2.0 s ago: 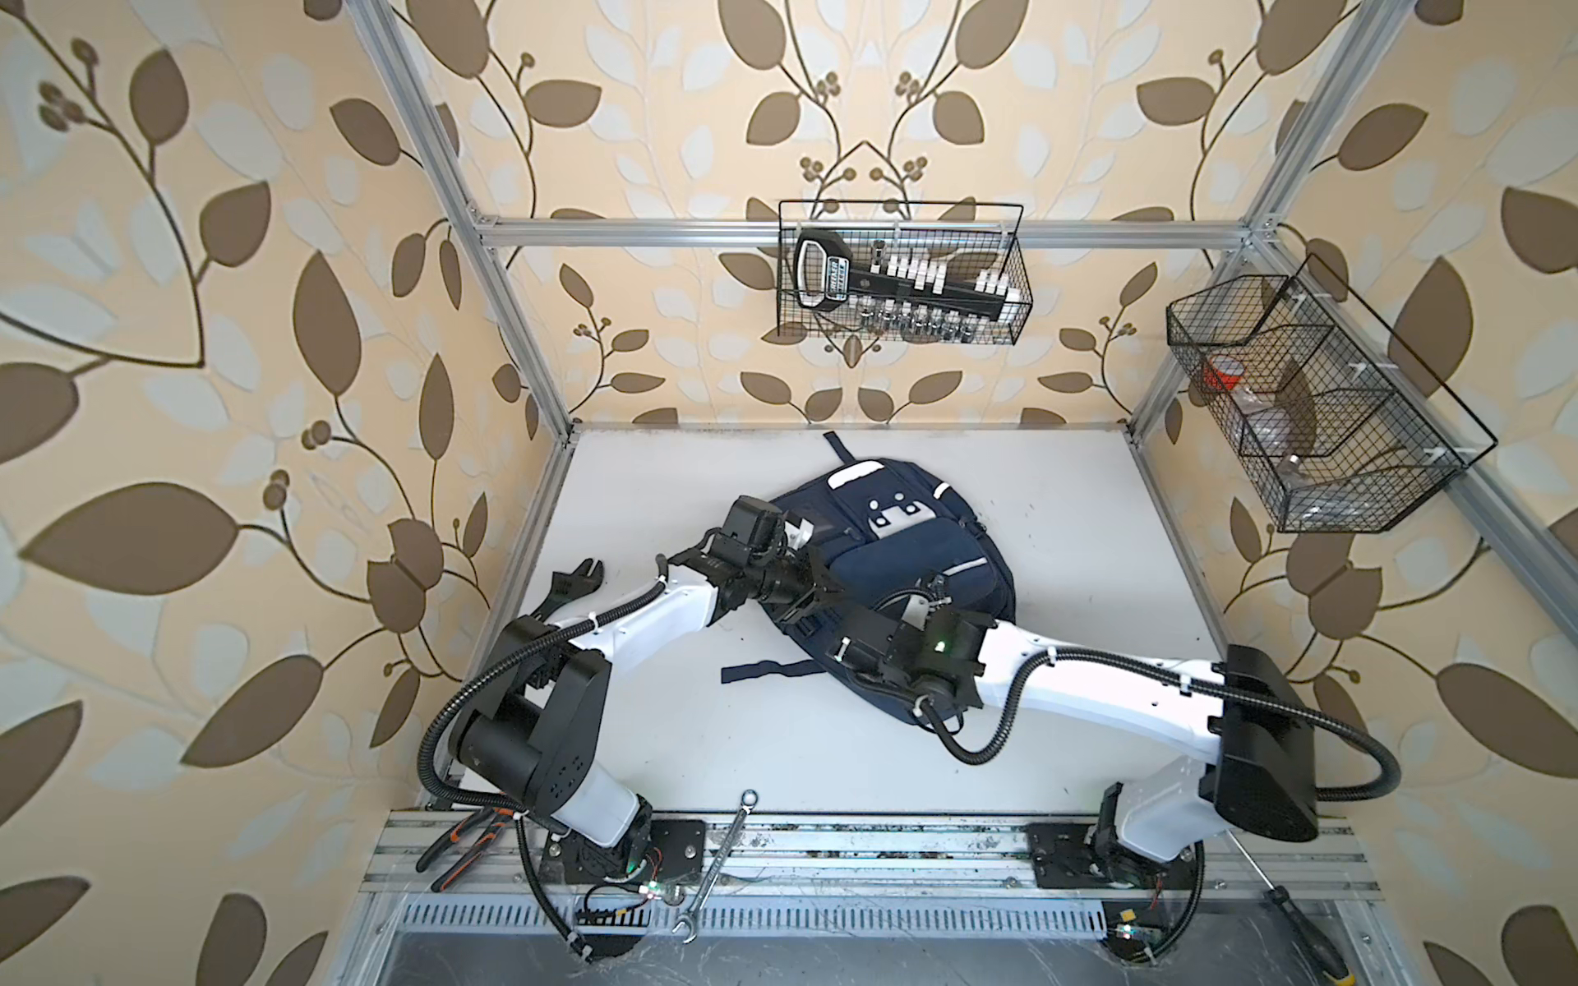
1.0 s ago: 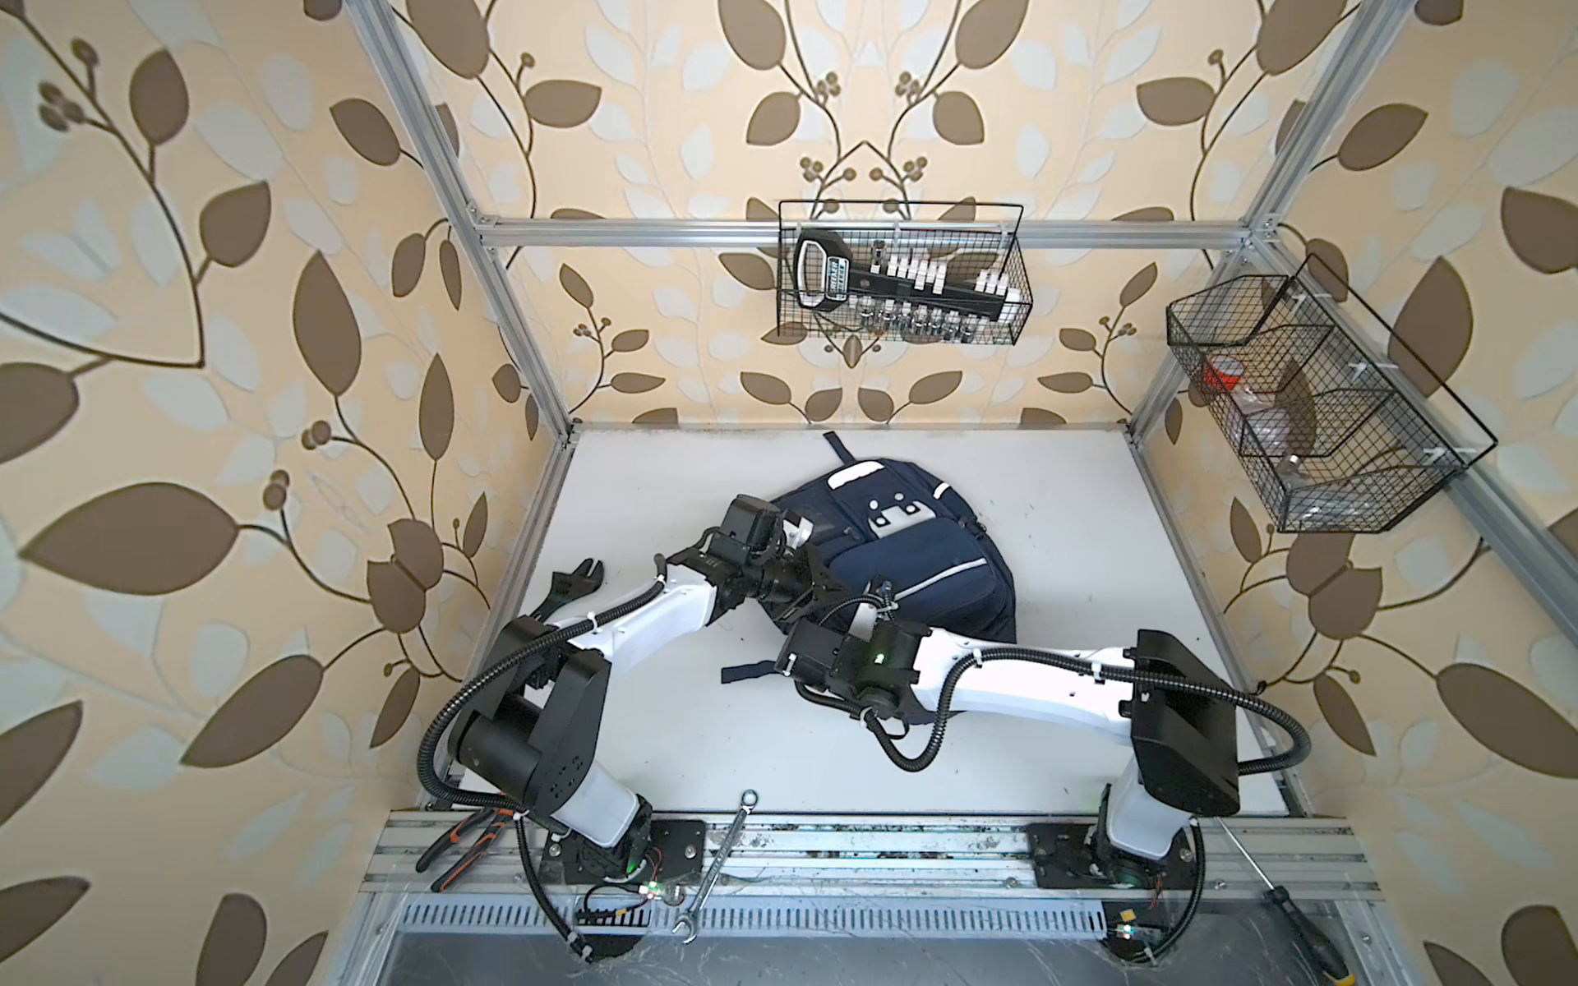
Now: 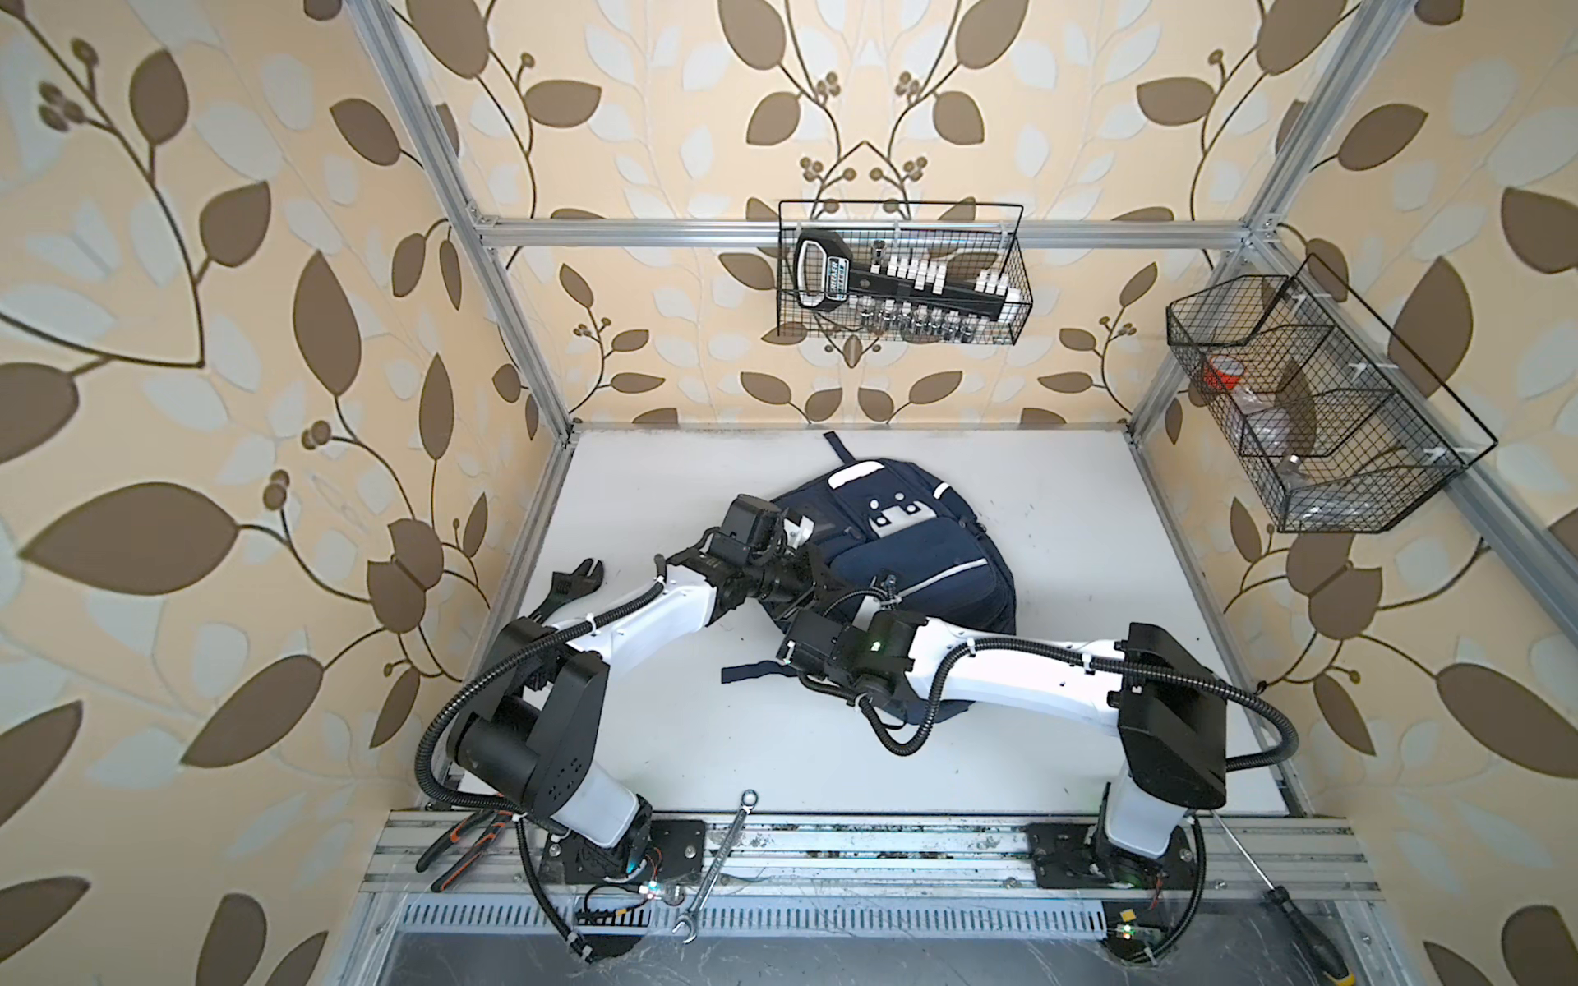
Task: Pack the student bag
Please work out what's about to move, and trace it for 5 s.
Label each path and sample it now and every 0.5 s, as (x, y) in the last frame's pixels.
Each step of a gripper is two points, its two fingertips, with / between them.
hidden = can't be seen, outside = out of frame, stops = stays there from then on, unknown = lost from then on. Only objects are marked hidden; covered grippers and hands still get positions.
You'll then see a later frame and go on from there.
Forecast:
navy blue backpack: (890, 582) (881, 591) (867, 594) (850, 594) stops
robot's left gripper: (849, 592)/(851, 591) (836, 602)/(837, 602) (823, 603)/(825, 603) (792, 589)/(793, 588) (725, 591)/(753, 567) (757, 650)/(782, 615) (786, 654)/(807, 626) (796, 632)/(797, 631) (774, 615)/(775, 613) (742, 598)/(757, 580) (789, 642)/(816, 613)
robot's right gripper: (858, 645)/(861, 646) (870, 674)/(873, 674) (898, 675)/(901, 675) (885, 663)/(887, 663) (842, 671)/(844, 671) (837, 675)/(839, 675) (837, 675)/(839, 675) (845, 674)/(847, 674) (918, 646)/(920, 646) (895, 659)/(897, 659) (880, 659)/(882, 659)

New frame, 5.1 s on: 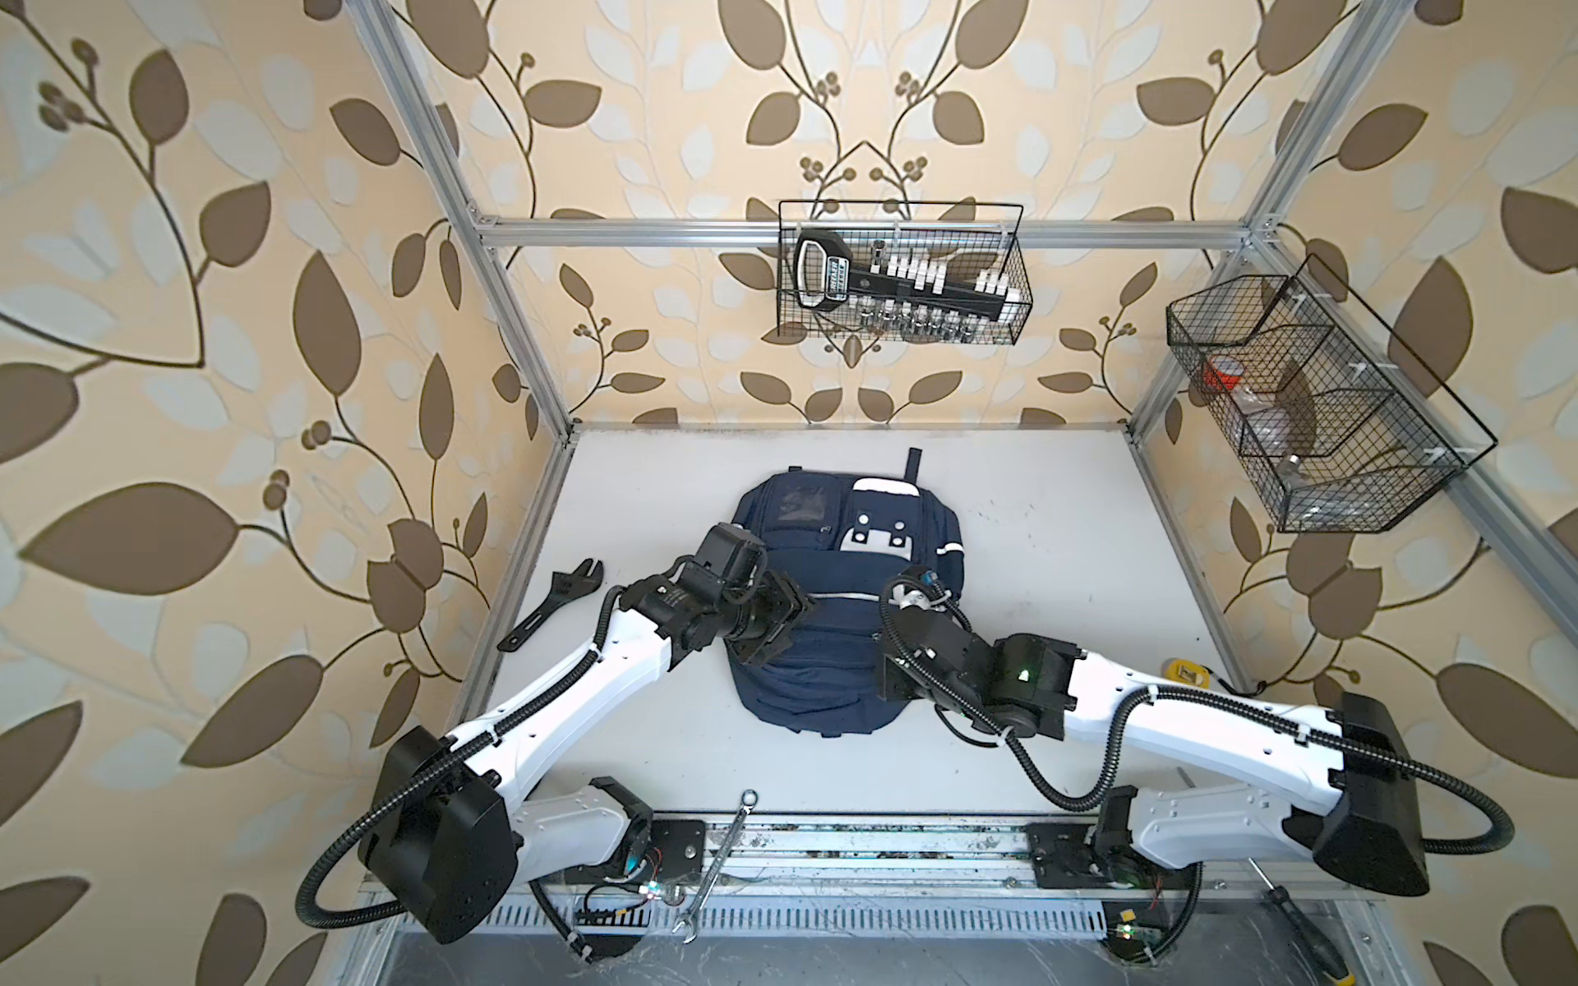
robot's left gripper: (793, 639)/(820, 609) (818, 646)/(845, 614) (830, 635)/(839, 625) (838, 621)/(839, 620) (839, 615)/(841, 613) (839, 599)/(840, 598) (846, 611)/(847, 609) (784, 573)/(838, 545) (609, 576)/(673, 557) (617, 596)/(676, 585) (628, 584)/(686, 575)
robot's right gripper: (882, 656)/(883, 656) (887, 657)/(889, 657) (889, 659)/(891, 659) (933, 638)/(935, 638) (949, 616)/(950, 616) (940, 590)/(941, 590) (961, 558)/(999, 564) (1020, 557)/(1066, 572) (1079, 593)/(1144, 621) (1094, 592)/(1157, 624) (1041, 563)/(1102, 573)

